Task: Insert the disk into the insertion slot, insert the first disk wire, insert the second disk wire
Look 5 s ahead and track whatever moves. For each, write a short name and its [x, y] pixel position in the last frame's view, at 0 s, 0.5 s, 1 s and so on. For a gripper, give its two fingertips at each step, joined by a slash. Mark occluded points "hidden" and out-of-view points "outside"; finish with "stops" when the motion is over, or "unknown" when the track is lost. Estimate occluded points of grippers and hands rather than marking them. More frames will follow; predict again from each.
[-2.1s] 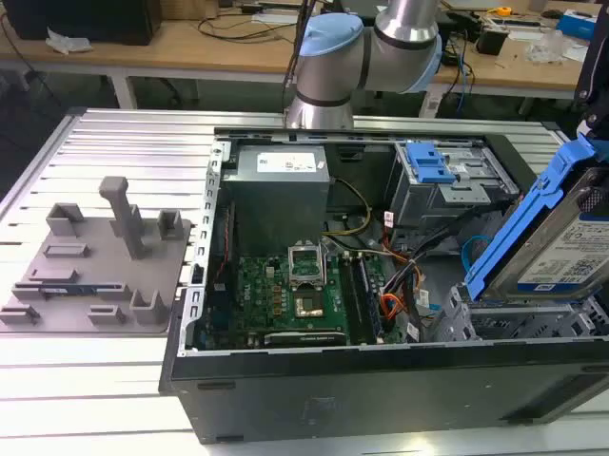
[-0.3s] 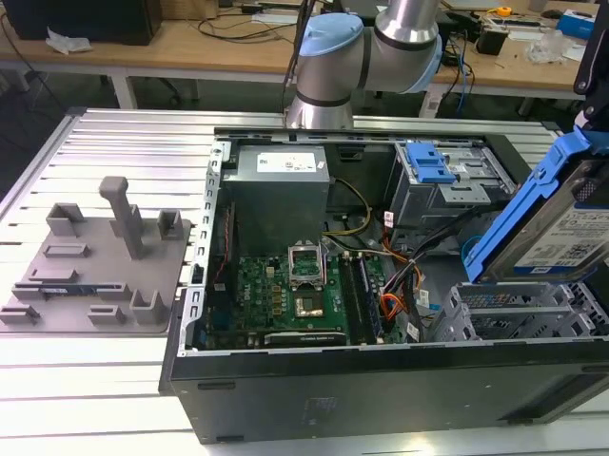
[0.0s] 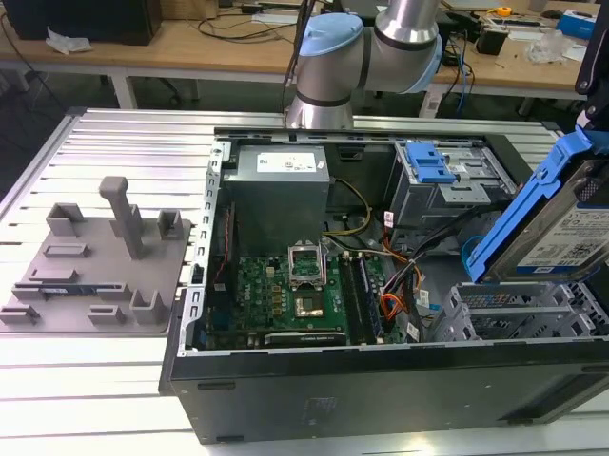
hard disk in blue caddy: [577, 210] [578, 210] [579, 209] [580, 206] [576, 202] [574, 206] [573, 210] [572, 213] [571, 215] [570, 218] [569, 220]
gripper: [572, 174]/[592, 203] [574, 174]/[594, 203] [574, 172]/[595, 201] [574, 168]/[594, 196] [569, 165]/[589, 191] [566, 170]/[585, 197] [563, 175]/[582, 202] [561, 179]/[579, 205] [559, 181]/[578, 208] stops

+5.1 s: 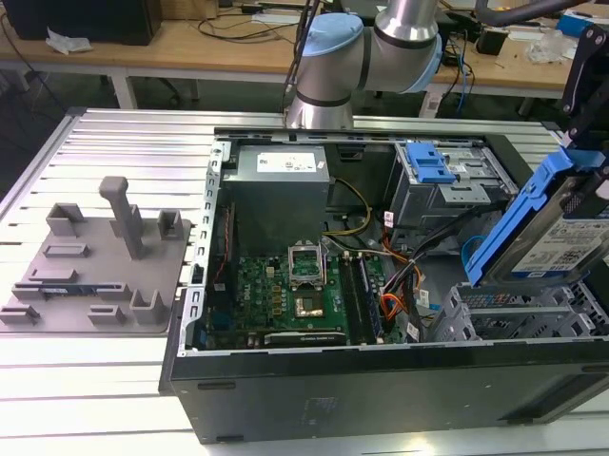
hard disk in blue caddy: [569, 220] [567, 224] [565, 228] [564, 230] [562, 235] [560, 240] [557, 245] [545, 260] [529, 277] [514, 294] [499, 312]
gripper: [559, 186]/[577, 213] [557, 192]/[574, 218] [555, 195]/[572, 222] [553, 198]/[570, 225] [552, 202]/[569, 229] [551, 206]/[567, 233] [547, 213]/[564, 240] [545, 218]/[561, 245] [541, 225]/[557, 252] [535, 234]/[550, 261] [531, 240]/[546, 268]

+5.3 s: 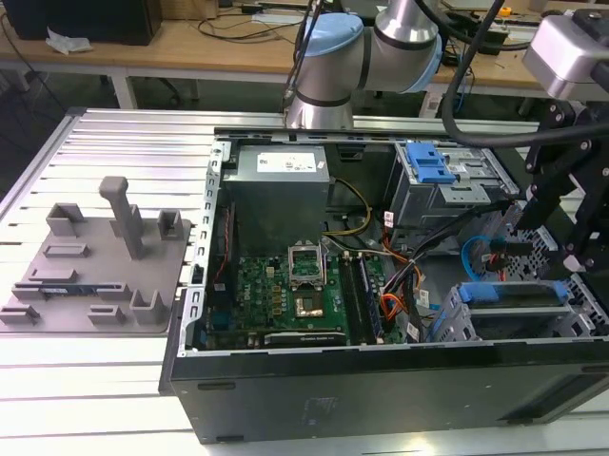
gripper: [528, 234]/[550, 274] [525, 226]/[550, 271] [513, 200]/[536, 239] [516, 205]/[541, 241] [521, 212]/[549, 247] [521, 212]/[549, 247] [521, 212]/[549, 247] [517, 207]/[545, 238] [524, 218]/[557, 246] [527, 218]/[558, 247] [516, 202]/[543, 225]

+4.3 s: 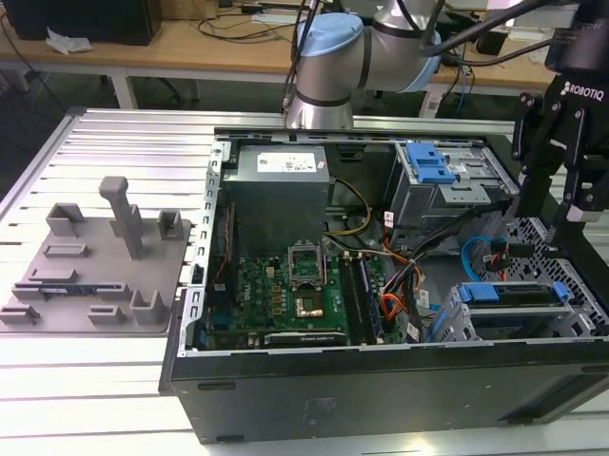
gripper: [528, 218]/[560, 246] [522, 216]/[551, 242] [532, 201]/[559, 222] [543, 203]/[572, 224] [534, 205]/[562, 226] [523, 211]/[548, 232] [521, 216]/[547, 237] [520, 224]/[545, 246] [521, 232]/[538, 247] [520, 235]/[533, 247] [519, 239]/[531, 251]

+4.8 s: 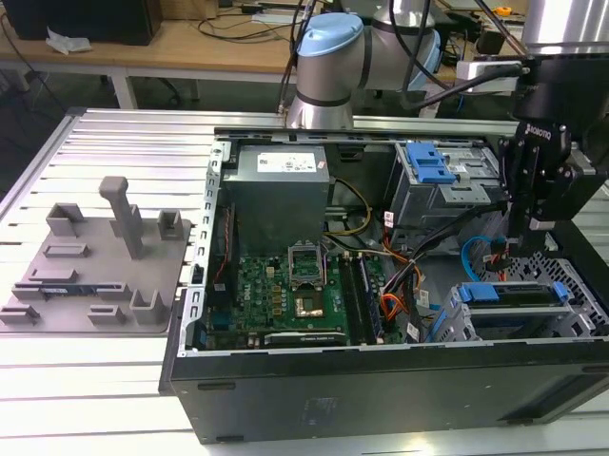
gripper: [519, 237]/[531, 249] [519, 240]/[531, 252] [518, 240]/[530, 252] [517, 239]/[529, 251] [521, 243]/[524, 246] [530, 244]/[533, 247] [532, 251]/[536, 255] [529, 254]/[532, 258] [529, 253]/[532, 257] [534, 257]/[537, 262] [534, 255]/[537, 259]

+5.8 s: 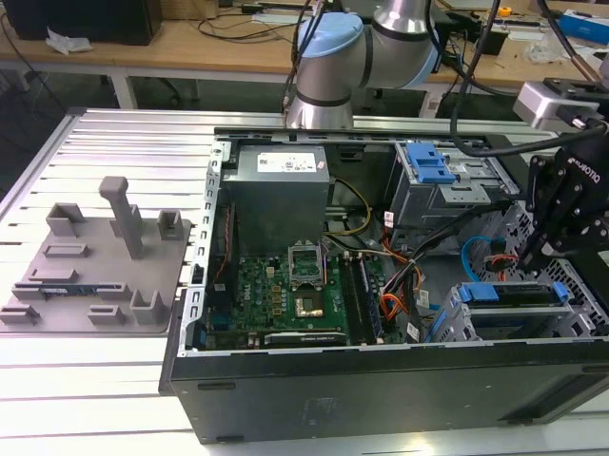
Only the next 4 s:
gripper: [535, 258]/[538, 263] [534, 260]/[537, 265] [538, 262]/[541, 266] [538, 263]/[541, 268] [540, 267]/[543, 272] stops

